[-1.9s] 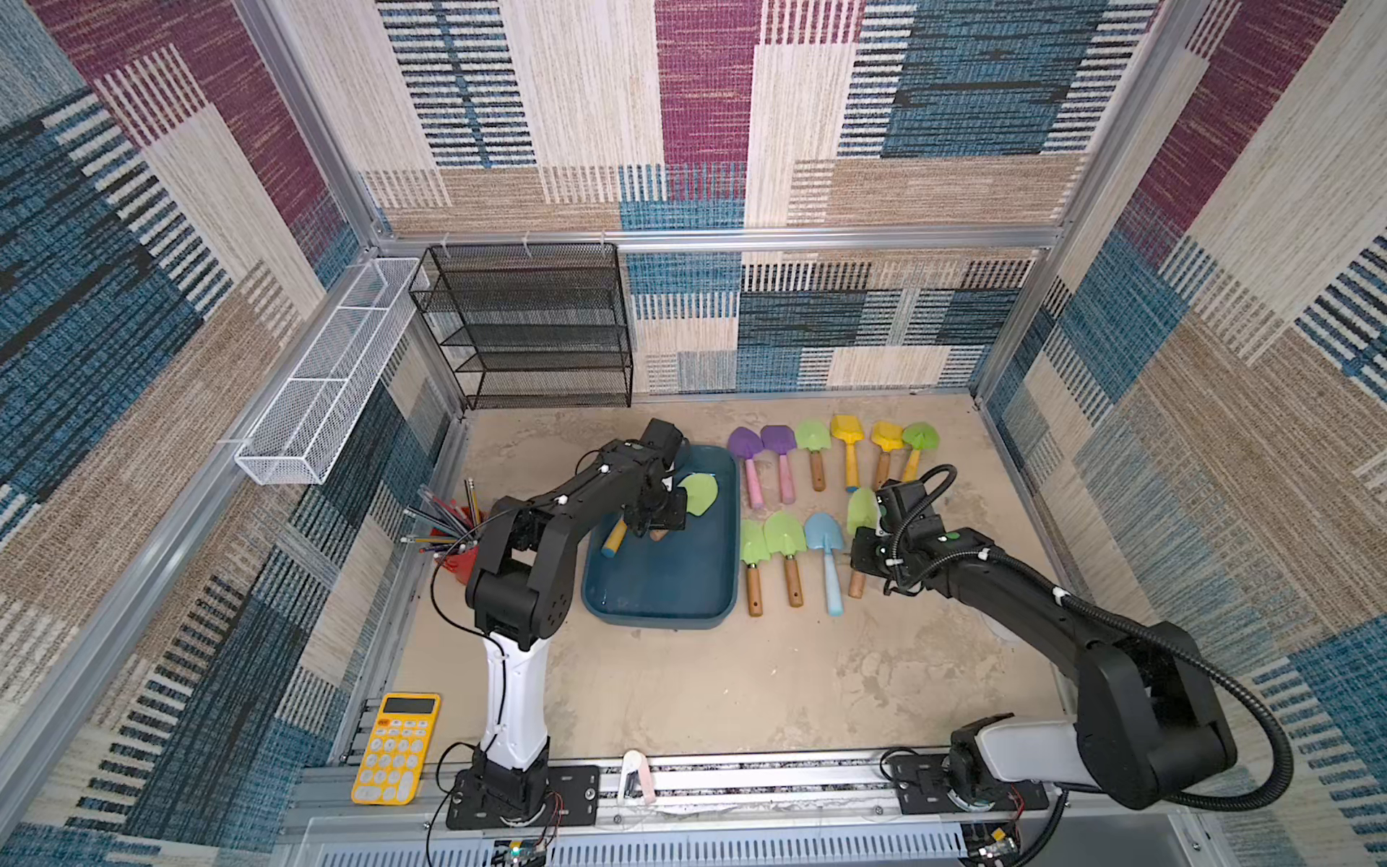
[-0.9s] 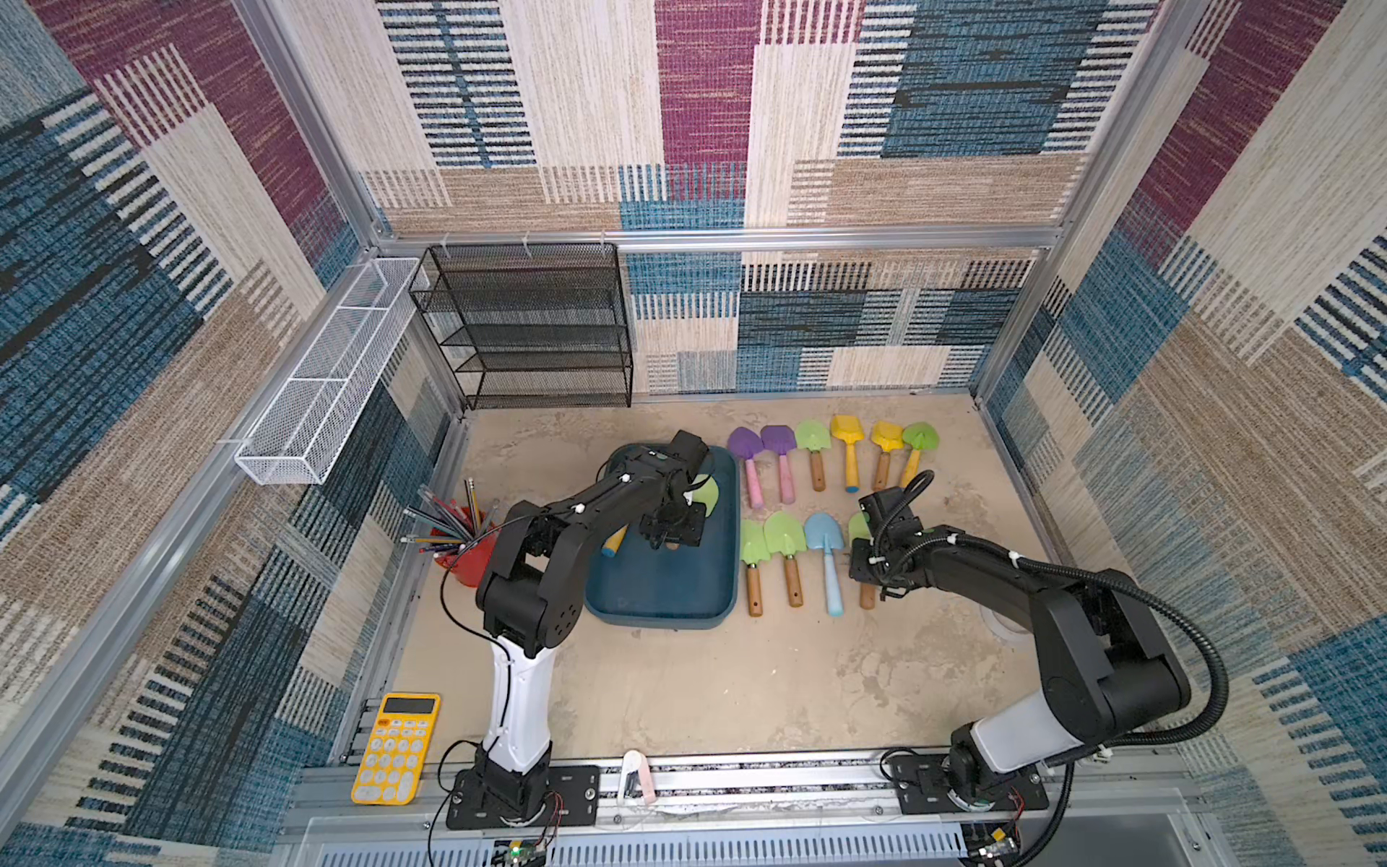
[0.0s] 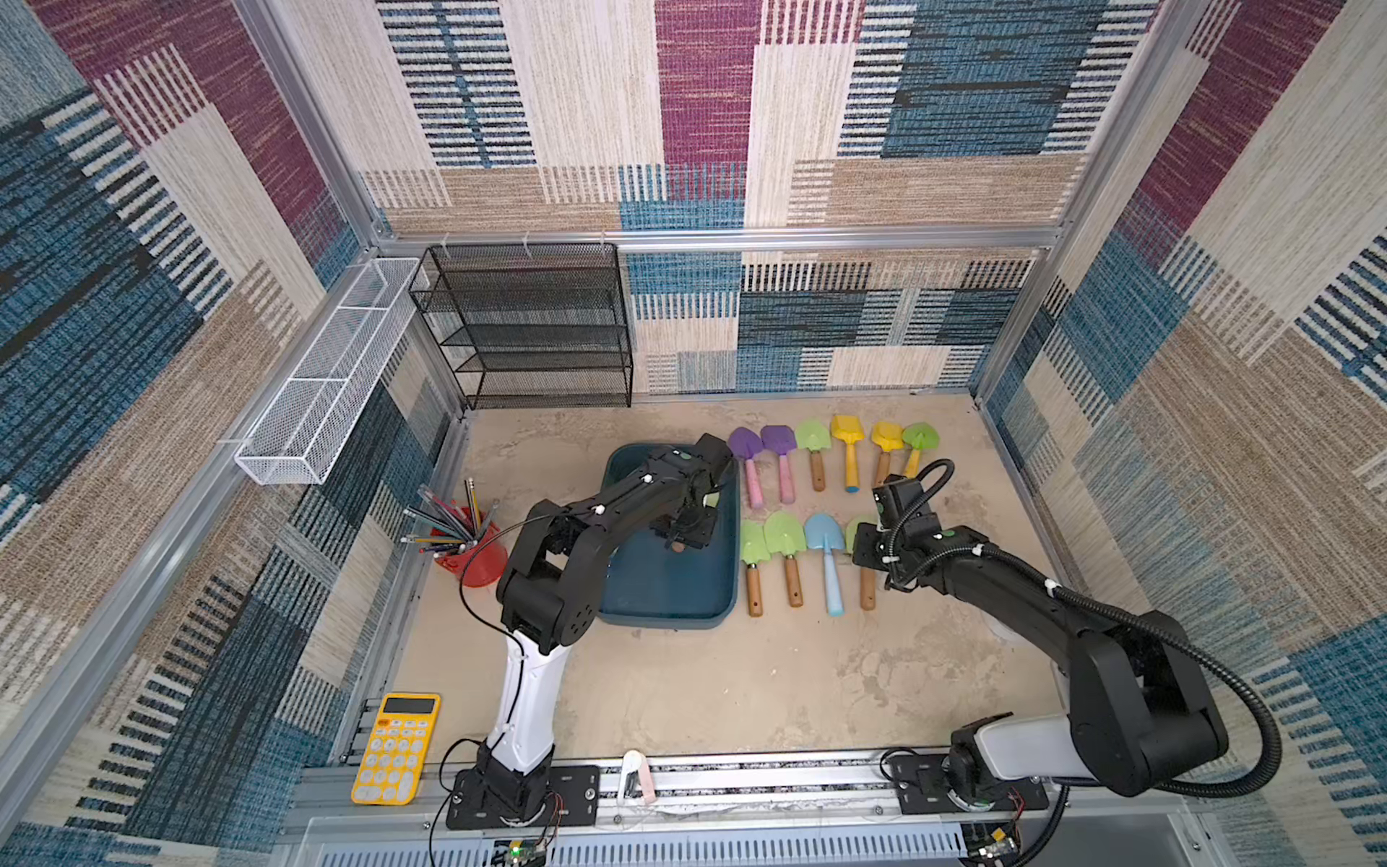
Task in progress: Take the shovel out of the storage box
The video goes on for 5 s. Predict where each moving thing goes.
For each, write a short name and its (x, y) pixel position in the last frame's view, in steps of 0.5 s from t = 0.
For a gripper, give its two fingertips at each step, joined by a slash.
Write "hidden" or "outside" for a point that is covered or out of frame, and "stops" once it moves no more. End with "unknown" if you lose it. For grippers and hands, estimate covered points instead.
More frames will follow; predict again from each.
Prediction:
light green shovel with wooden handle: (696, 514) (696, 514) (694, 511) (692, 508) (684, 499) (687, 494) (703, 493) (710, 492) (712, 492) (714, 492) (739, 486)
robot's left gripper: (675, 535)/(694, 541) (677, 535)/(689, 540) (674, 536)/(688, 542) (672, 532)/(683, 536) (666, 532)/(678, 534) (680, 534)/(690, 530) (706, 527)/(712, 521) (712, 523)/(717, 517) (714, 524)/(718, 518) (712, 526)/(722, 513) (681, 520)/(698, 506)
robot's right gripper: (856, 544)/(879, 549) (855, 543)/(878, 548) (853, 543)/(876, 548) (851, 530)/(873, 535) (812, 510)/(836, 516) (752, 505)/(769, 511) (726, 504)/(736, 513) (711, 495)/(716, 505) (705, 491)/(707, 498) (705, 492)/(706, 498) (734, 485)/(735, 490)

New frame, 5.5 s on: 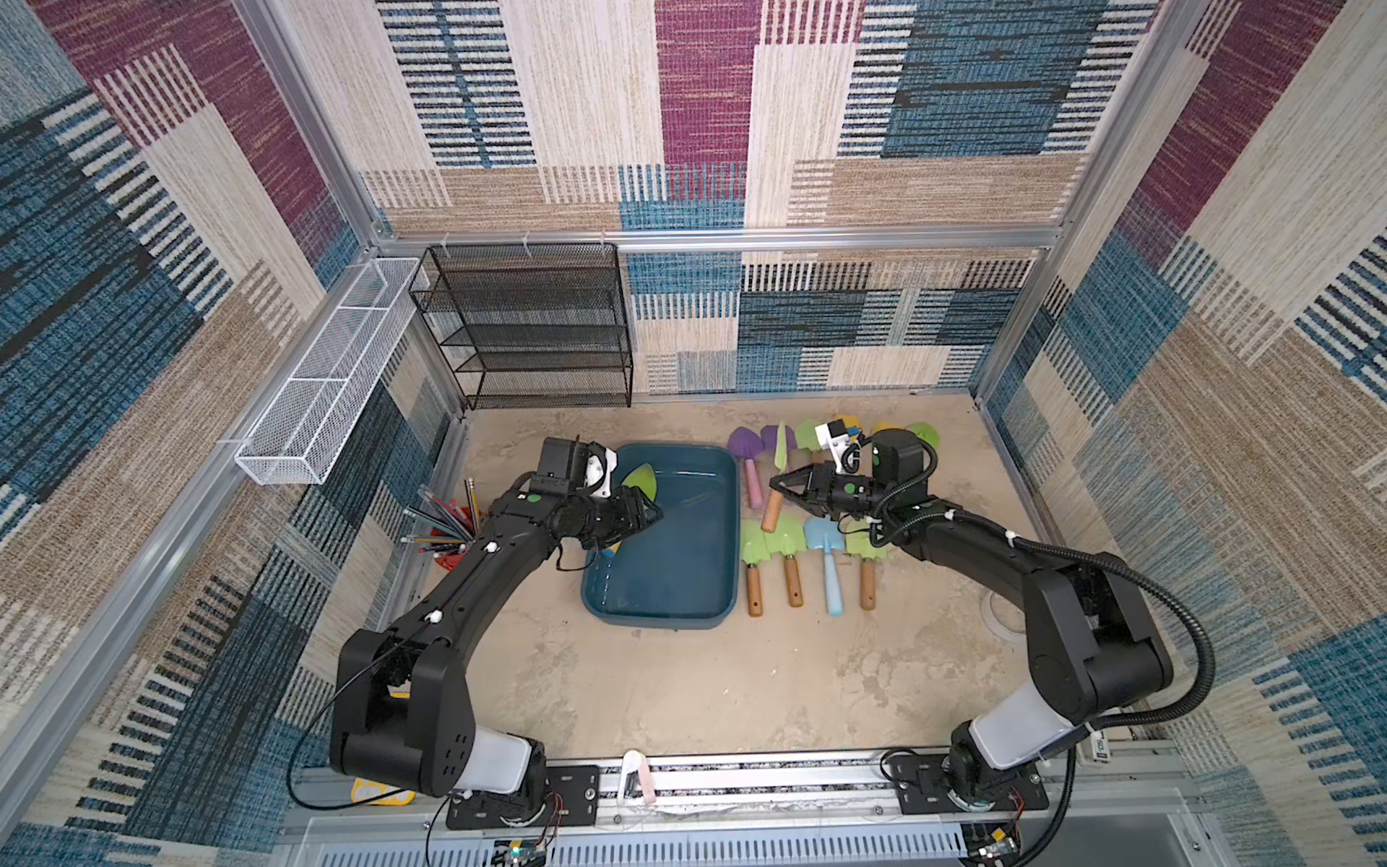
light green shovel with wooden handle: (778, 477) (819, 492) (863, 505) (886, 529) (900, 546) stops
robot's left gripper: (636, 527)/(661, 514) (616, 527)/(644, 515) (615, 519)/(645, 511) (608, 515)/(639, 508) (603, 514)/(634, 509) (604, 513)/(635, 509) (603, 513)/(633, 510) (604, 521)/(634, 519) (616, 535)/(645, 536) (619, 544)/(643, 546) (626, 546)/(638, 546)
robot's right gripper: (771, 482)/(775, 487) (813, 503)/(820, 507) (853, 517)/(864, 521) (882, 540)/(894, 544) (897, 556)/(910, 560) (898, 557)/(911, 561) (886, 553)/(913, 562) (889, 528)/(920, 539) (888, 527)/(919, 538) (884, 531)/(910, 541) (881, 534)/(903, 542)

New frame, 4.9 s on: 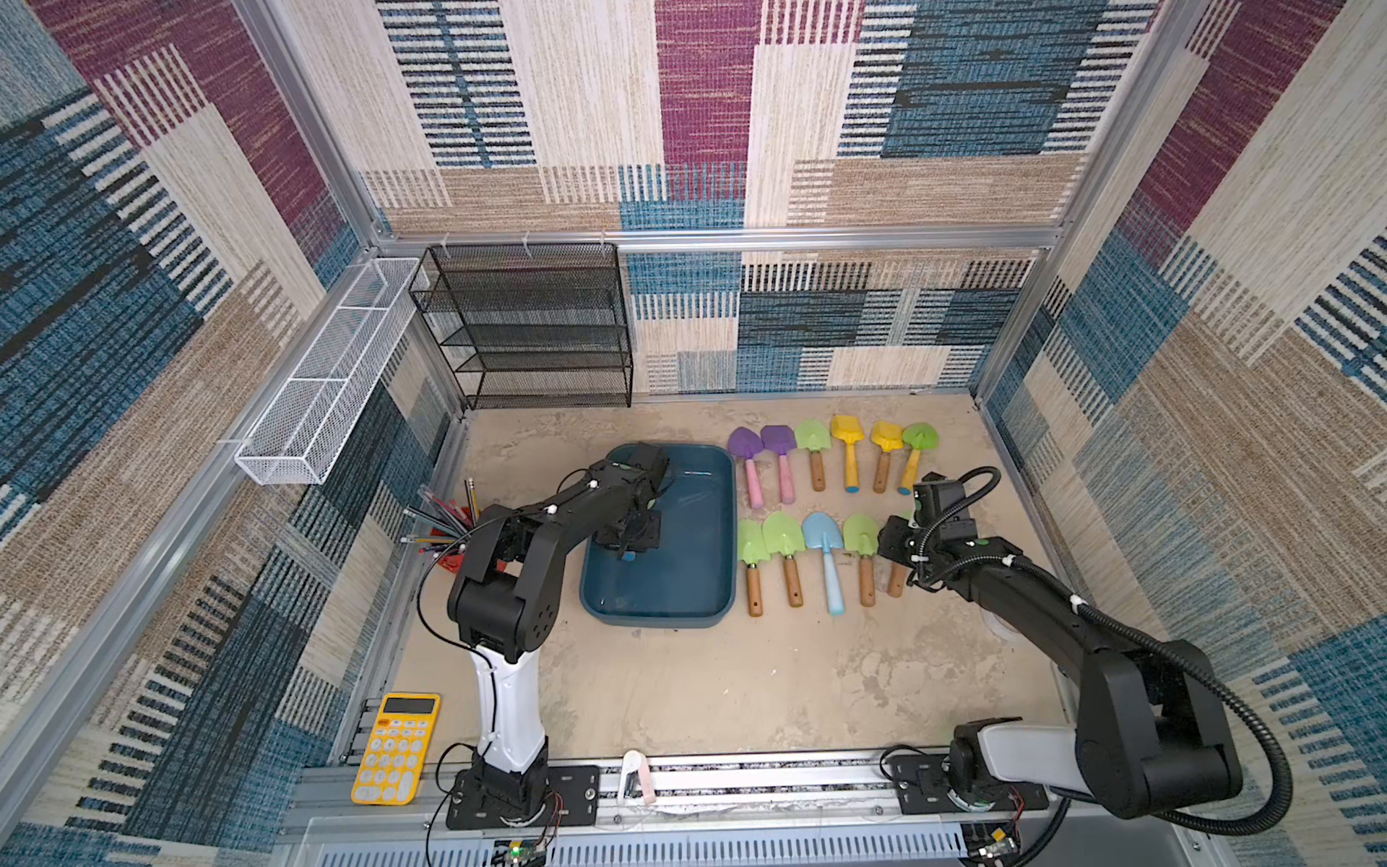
green shovel with yellow handle: (641, 514) (651, 506) (665, 498) (687, 496) (702, 492) (708, 488) (710, 486) (709, 482) (740, 480) (789, 479) (863, 500)
robot's left gripper: (627, 546)/(636, 547) (636, 548)/(649, 548) (663, 543)/(674, 540) (688, 541)/(697, 536) (705, 532)/(712, 526) (713, 529)/(718, 522) (717, 529)/(721, 523) (717, 528)/(724, 520) (685, 519)/(701, 508) (655, 527)/(677, 518) (648, 530)/(672, 523)
robot's right gripper: (880, 535)/(903, 544) (864, 521)/(890, 530) (813, 506)/(839, 514) (762, 503)/(776, 510) (735, 498)/(743, 506) (711, 501)/(717, 510) (704, 495)/(705, 502) (704, 494)/(704, 498) (720, 488)/(721, 491) (779, 484)/(783, 488) (856, 506)/(864, 509)

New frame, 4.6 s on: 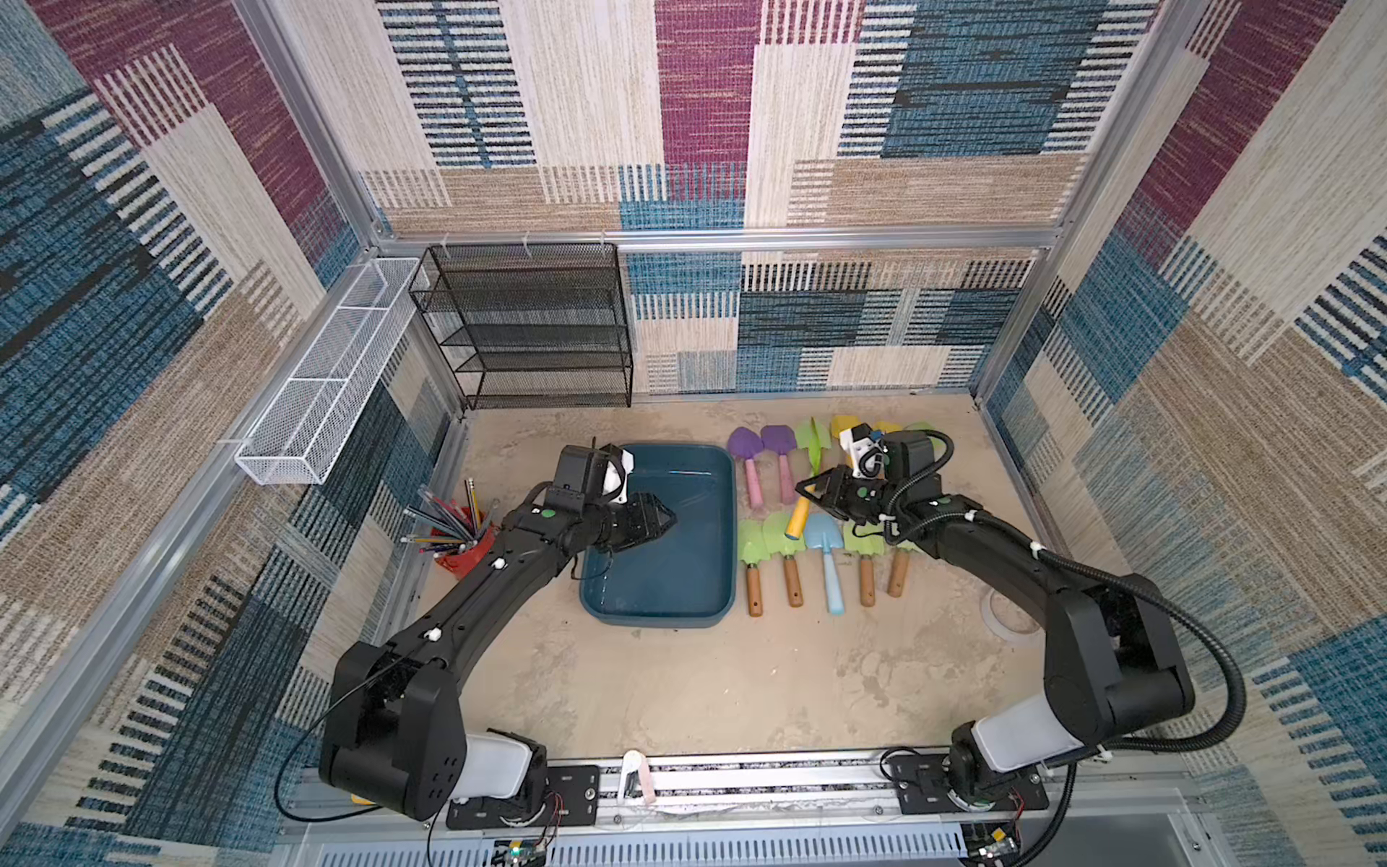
green shovel with yellow handle: (806, 479) (878, 505) (930, 538) (937, 548) stops
robot's left gripper: (653, 527)/(675, 519) (649, 532)/(673, 524) (650, 534)/(673, 527) (651, 536)/(674, 529) (651, 536)/(674, 529) (652, 536)/(675, 529) (637, 526)/(668, 518) (589, 509)/(637, 491) (542, 499)/(590, 479) (532, 510)/(582, 499) (528, 510)/(580, 501)
robot's right gripper: (797, 488)/(802, 491) (870, 512)/(879, 515) (923, 542)/(932, 547) (937, 552)/(946, 557) (935, 552)/(943, 557) (930, 544)/(950, 556) (927, 507)/(970, 534) (924, 479)/(967, 504) (925, 482)/(972, 508) (928, 483)/(979, 506) (929, 481)/(982, 500)

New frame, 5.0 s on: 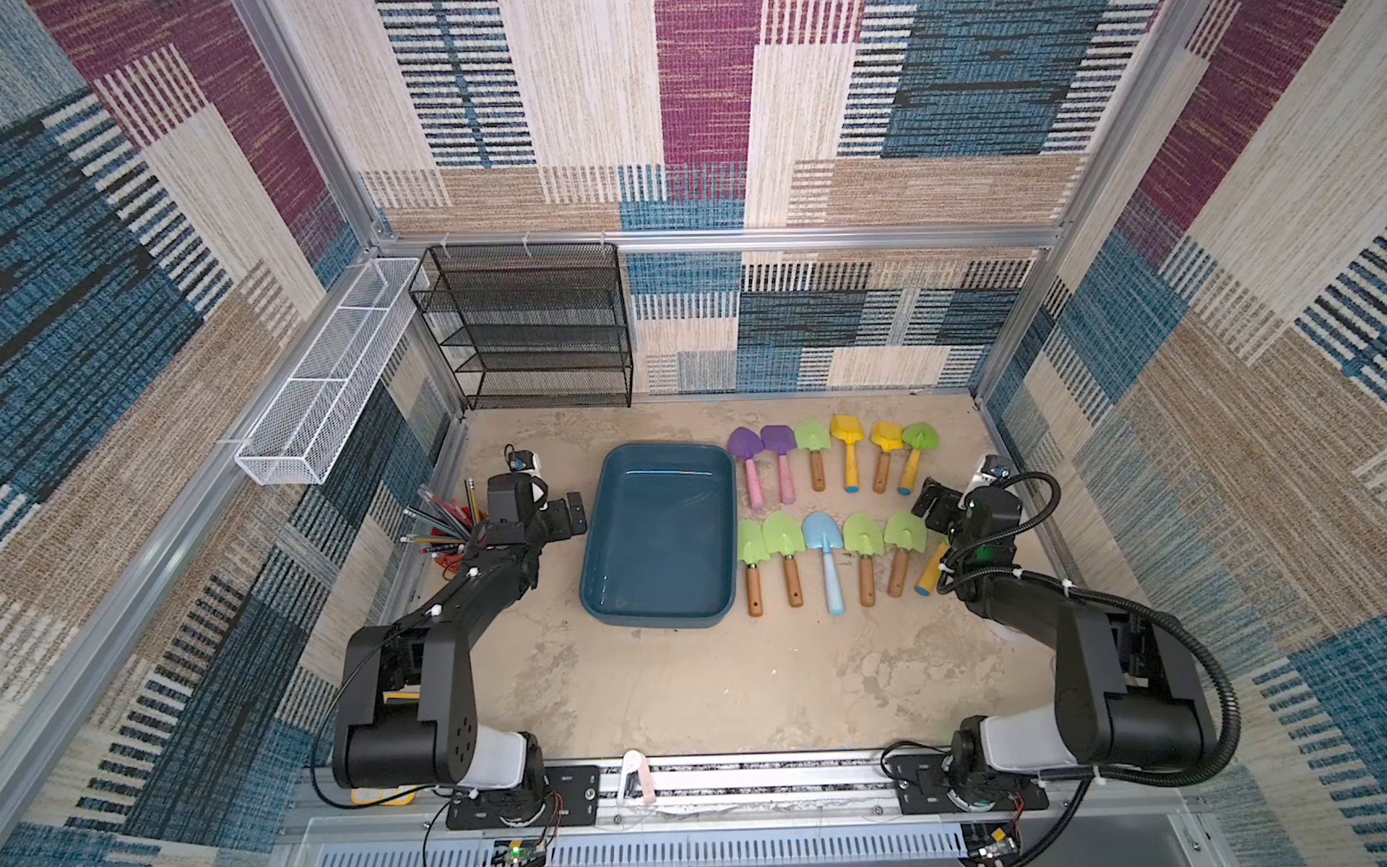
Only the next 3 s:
robot's left gripper: (527, 509)/(579, 501) (505, 529)/(557, 519) (528, 519)/(577, 516) stops
robot's right gripper: (929, 481)/(982, 500) (920, 483)/(973, 497) (911, 487)/(964, 497) (902, 494)/(955, 499) (890, 506)/(944, 506) stops

